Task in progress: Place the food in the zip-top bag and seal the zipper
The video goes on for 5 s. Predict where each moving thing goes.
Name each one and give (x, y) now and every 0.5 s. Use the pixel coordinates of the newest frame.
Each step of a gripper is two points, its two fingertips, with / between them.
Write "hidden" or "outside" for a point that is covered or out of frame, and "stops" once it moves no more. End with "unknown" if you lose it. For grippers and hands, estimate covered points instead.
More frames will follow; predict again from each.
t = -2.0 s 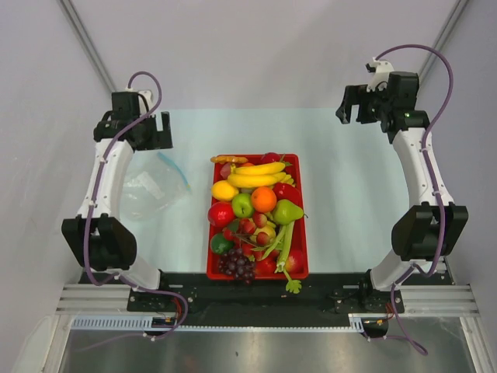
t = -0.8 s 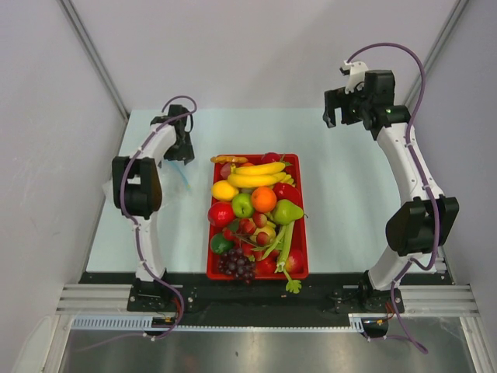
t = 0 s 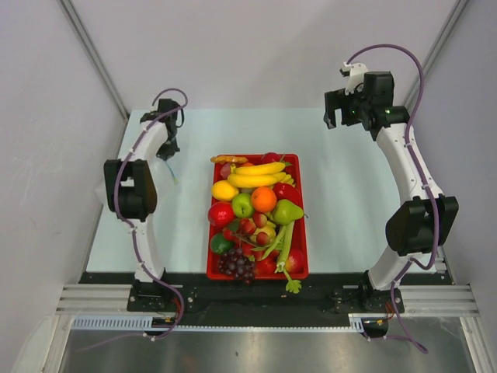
clear zip-top bag with blue zipper: (137, 181) (179, 94) (298, 95) (336, 125) (335, 133) (333, 139) (331, 141) (329, 142) (329, 142) (328, 144) (328, 147)
left gripper: (167, 159)/(163, 159) (196, 82)/(194, 85) (307, 87)/(305, 90) (337, 116)/(336, 119) (337, 127)/(335, 130) (336, 130)/(335, 133) (336, 131)/(335, 134) (336, 132)/(335, 135) (336, 133)/(335, 136) (336, 136)/(335, 139) (336, 138)/(334, 141)
right gripper: (329, 128)/(348, 124) (320, 97)/(346, 103) (347, 90)/(370, 103) (363, 90)/(381, 107) (360, 101)/(377, 116) (357, 114)/(369, 125) (353, 117)/(365, 127) (349, 117)/(363, 128) (349, 118)/(363, 128) (348, 120)/(361, 129) (347, 124)/(358, 133)

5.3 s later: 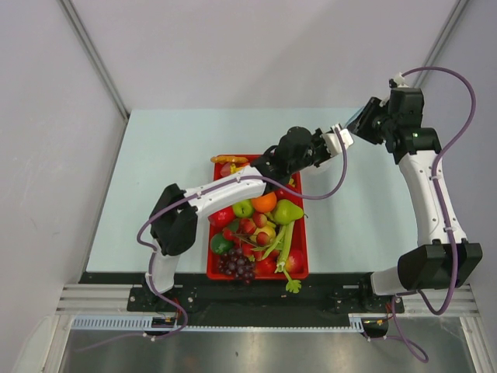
clear zip-top bag with blue zipper: (328, 148) (327, 149) (328, 153) (338, 154) (337, 155) (333, 154) (327, 157) (325, 158) (336, 162) (337, 176) (330, 185)
left gripper: (335, 138)/(334, 141) (335, 140)/(333, 143) (333, 141)/(333, 148) (333, 131)/(320, 148) (337, 150)/(327, 160) (322, 146)/(319, 149) (324, 144)/(323, 147) (322, 143)/(321, 146) (323, 151)/(321, 154) (316, 162)/(309, 167) (286, 170)/(268, 181)
right gripper: (347, 127)/(356, 134) (346, 131)/(353, 138) (346, 140)/(348, 143) (344, 139)/(346, 141) (346, 146)/(347, 149) (354, 157)/(356, 160) (349, 158)/(350, 160) (350, 161)/(352, 163) (356, 163)/(357, 165) (350, 170)/(352, 172) (346, 175)/(348, 177)

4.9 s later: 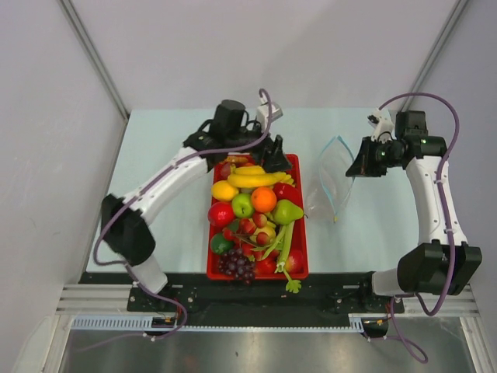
orange: (263, 200) (263, 200) (264, 200) (271, 196) (323, 152) (335, 164) (332, 186) (328, 195) (329, 195) stops
green pear: (287, 212) (287, 212) (287, 212) (287, 212) (287, 212) (287, 212) (287, 212) (287, 212) (287, 212) (293, 201) (318, 161)
left gripper: (290, 166)/(272, 171) (276, 182)/(257, 206) (276, 188)/(255, 217) (280, 185)/(264, 210) (324, 136)/(324, 168) (337, 147)/(336, 176) (334, 147)/(327, 185) (299, 167)/(289, 203) (297, 183)/(288, 215) (298, 184)/(291, 213) (313, 147)/(313, 177)

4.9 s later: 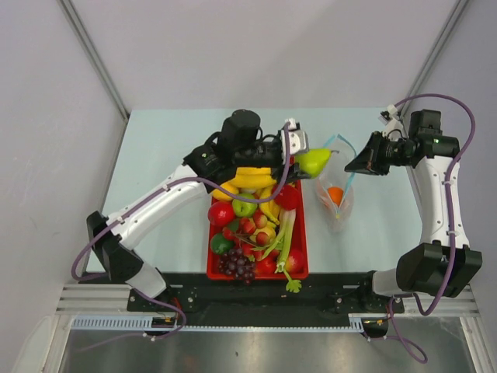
green pear: (313, 162) (342, 162) (334, 177) (326, 193) (324, 194) (326, 196) (324, 195) (327, 198) (327, 200) (332, 198) (334, 197)
red apple: (221, 214) (221, 214) (221, 214) (221, 214) (222, 213) (221, 211) (229, 197) (305, 159) (319, 198) (323, 193) (325, 189)
left gripper: (308, 148)/(308, 177) (335, 148)/(335, 176) (280, 163)/(279, 193) (225, 179)/(222, 210) (223, 194)/(219, 221) (224, 197)/(217, 224) (230, 184)/(224, 212) (303, 141)/(303, 172) (328, 160)/(320, 196) (313, 175)/(299, 212) (302, 185)/(285, 219)

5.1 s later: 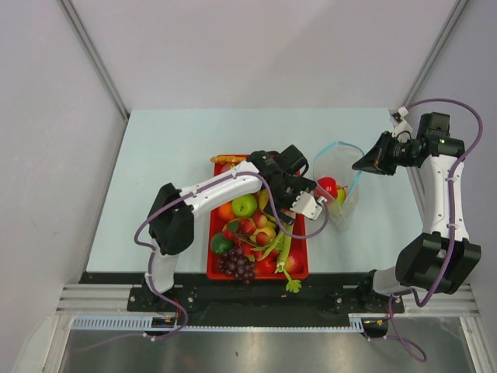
green pear: (335, 197) (335, 197) (335, 198) (335, 199) (336, 203) (337, 212) stops
red bell pepper: hidden hidden hidden hidden (334, 162) (339, 180) (337, 179) stops
left gripper: (301, 186)/(283, 218) (299, 186)/(283, 217) (303, 181)/(288, 210) (323, 155)/(307, 186) (339, 136)/(325, 175) (335, 131)/(322, 184) (268, 157)/(253, 197) (228, 172)/(220, 206) (227, 175)/(219, 204) (226, 182)/(219, 207) (220, 187)/(214, 212)

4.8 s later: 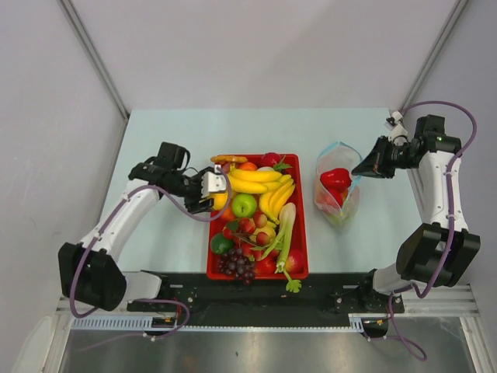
yellow lemon: (217, 200) (232, 198) (248, 196) (263, 195) (279, 193) (294, 191) (310, 189) (315, 189) stops
pair of large yellow bananas: (254, 180) (254, 180) (254, 180) (254, 180) (254, 180) (254, 180) (254, 180) (254, 180) (254, 180) (253, 183) (247, 190)
left gripper: (218, 186)/(212, 211) (223, 187)/(217, 212) (227, 187)/(223, 212) (232, 187)/(228, 213) (236, 187)/(233, 213) (241, 188)/(238, 214) (245, 188)/(244, 214) (246, 188)/(245, 215) (250, 188)/(247, 216) (246, 190)/(242, 217) (240, 189)/(235, 218)

